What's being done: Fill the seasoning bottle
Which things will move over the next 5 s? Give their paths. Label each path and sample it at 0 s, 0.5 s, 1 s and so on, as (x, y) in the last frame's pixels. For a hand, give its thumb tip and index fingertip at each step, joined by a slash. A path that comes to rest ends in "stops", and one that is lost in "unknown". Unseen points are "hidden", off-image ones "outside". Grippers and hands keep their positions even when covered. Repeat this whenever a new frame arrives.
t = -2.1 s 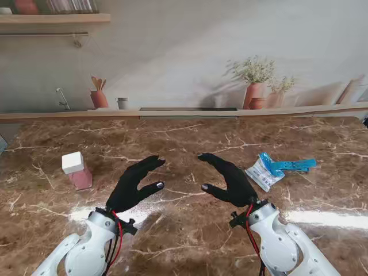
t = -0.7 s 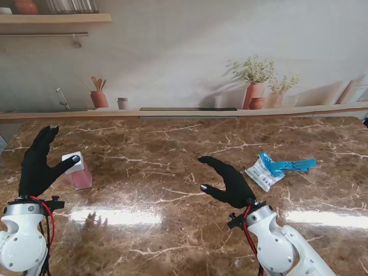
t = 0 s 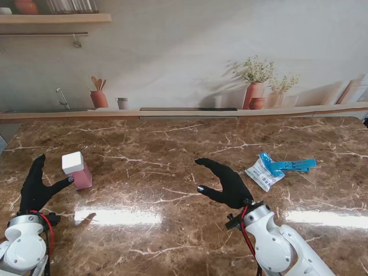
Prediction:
pink seasoning bottle: (80, 175) (80, 175) (82, 175) (87, 174) (109, 174) (131, 174) (151, 175) (166, 179) (176, 183) (175, 185) (171, 186)
white square bottle cap: (73, 163) (73, 163) (75, 162) (82, 161) (107, 160) (133, 158) (156, 158) (175, 163) (187, 168) (185, 171) (180, 173)
left robot hand: (73, 179)/(44, 155) (83, 183)/(63, 160) (90, 180)/(69, 161) (99, 178)/(77, 162) (119, 180)/(102, 160) (138, 183)/(127, 158) (156, 186)/(150, 157) (172, 192)/(168, 161) (181, 196)/(178, 164) (179, 198)/(177, 165) (175, 199)/(173, 164)
right robot hand: (198, 189)/(195, 161) (195, 189)/(193, 162) (191, 190)/(190, 164) (188, 190)/(187, 165) (187, 183)/(188, 158) (186, 177)/(188, 150) (186, 172)/(188, 145) (188, 177)/(187, 150) (191, 182)/(186, 154) (189, 187)/(181, 156) (188, 192)/(173, 158)

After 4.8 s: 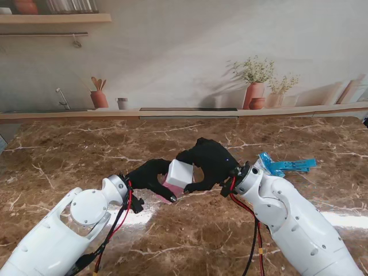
right robot hand: (185, 191)/(177, 158) (194, 194)/(166, 159) (186, 191)/(175, 157) (190, 185)/(173, 159) (186, 181)/(178, 151) (187, 183)/(174, 155) (187, 178)/(180, 140) (181, 183)/(178, 152) (189, 177)/(164, 160) (186, 178)/(173, 145) (180, 184)/(174, 151)

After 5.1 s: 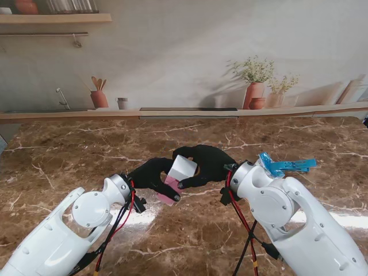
pink seasoning bottle: (173, 186) (173, 186) (171, 181) (167, 178) (164, 177) (164, 177) (164, 176) (168, 175) (177, 173) (186, 171) (188, 172)
white square bottle cap: (183, 169) (183, 167) (212, 166) (235, 201) (247, 214) (248, 217) (246, 218) stops
left robot hand: (179, 199)/(177, 163) (179, 200)/(176, 163) (176, 195)/(174, 160) (172, 193)/(168, 158) (170, 192)/(166, 157) (170, 191)/(165, 157) (170, 191)/(165, 156) (174, 189)/(168, 155) (184, 185)/(176, 154) (193, 182)/(183, 152) (193, 183)/(186, 154)
right robot hand: (179, 185)/(173, 155) (181, 184)/(170, 155) (208, 182)/(201, 153) (229, 214)/(225, 187) (242, 226)/(239, 201) (243, 229)/(240, 201) (240, 229)/(238, 197) (238, 224)/(238, 191) (236, 211)/(239, 178) (233, 197)/(241, 164) (233, 195)/(241, 162)

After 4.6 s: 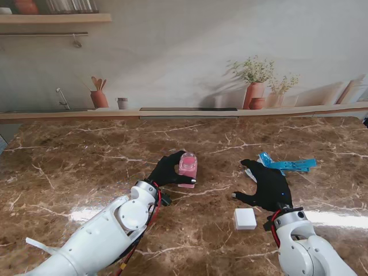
white and blue seasoning bag: (265, 172) (265, 172) (265, 172) (265, 172) (265, 172) (265, 172) (265, 172) (265, 172) (264, 173) (258, 171) (238, 166)
blue plastic clip: (293, 166) (293, 166) (293, 166) (293, 166) (293, 166) (293, 166) (293, 166) (291, 166) (288, 168) (286, 165) (271, 161)
left robot hand: (195, 181)/(185, 152) (192, 183)/(187, 154) (190, 186)/(189, 156) (184, 184)/(184, 155) (174, 178)/(171, 149) (168, 178)/(163, 150) (168, 184)/(163, 155) (167, 182)/(163, 154) (167, 181)/(162, 154) (169, 181)/(165, 154) (178, 183)/(174, 152)
right robot hand: (233, 195)/(241, 162) (233, 195)/(241, 162) (233, 194)/(242, 162) (238, 189)/(247, 158) (250, 176)/(259, 149) (273, 175)/(277, 150) (274, 175)/(278, 153) (274, 176)/(280, 155) (275, 175)/(276, 158) (271, 173)/(272, 158) (255, 168)/(255, 151)

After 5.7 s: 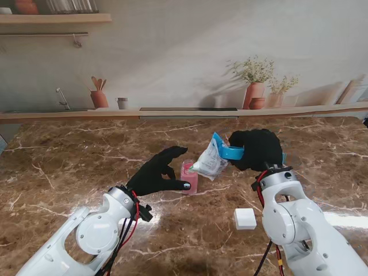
white and blue seasoning bag: (210, 159) (196, 162) (188, 163) (186, 164) (184, 165) (183, 166) (183, 164) (183, 162) (182, 162) (179, 163) (178, 162)
blue plastic clip: (252, 155) (234, 157) (224, 159) (220, 159) (221, 160) (222, 160) (226, 157) (242, 152) (253, 161) (255, 168) (255, 176)
left robot hand: (190, 186)/(187, 150) (196, 183)/(187, 154) (197, 181)/(185, 158) (193, 179)/(181, 159) (192, 178)/(181, 159) (191, 178)/(181, 158) (190, 176)/(180, 157) (187, 174)/(176, 155) (185, 174)/(174, 155) (182, 174)/(172, 154) (181, 174)/(171, 155)
right robot hand: (232, 162)/(231, 143) (216, 165)/(213, 145) (211, 168)/(203, 142) (213, 169)/(200, 136) (218, 171)/(207, 139) (225, 171)/(217, 144) (232, 166)/(225, 142) (247, 162)/(242, 139) (256, 170)/(254, 150) (257, 177)/(255, 157) (256, 184)/(257, 162)

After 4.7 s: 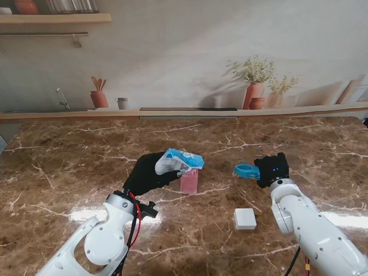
white and blue seasoning bag: (178, 162) (178, 162) (180, 162) (182, 163) (184, 165) (186, 166) (189, 167) (181, 162) (176, 159) (169, 157) (166, 158)
left robot hand: (182, 174)/(171, 154) (181, 174)/(171, 155) (182, 174)/(172, 155) (184, 175)/(174, 155) (185, 176)/(176, 156) (187, 176)/(179, 157) (187, 179)/(179, 159) (178, 174)/(168, 155) (171, 170)/(163, 150) (163, 167)/(158, 146) (159, 166)/(155, 146)
right robot hand: (258, 182)/(255, 162) (255, 186)/(258, 161) (243, 177)/(253, 146) (229, 169)/(239, 141) (216, 169)/(220, 147) (204, 168)/(201, 154) (206, 166)/(203, 153) (221, 155)/(218, 148) (220, 169)/(224, 147) (225, 183)/(233, 158) (225, 186)/(233, 162)

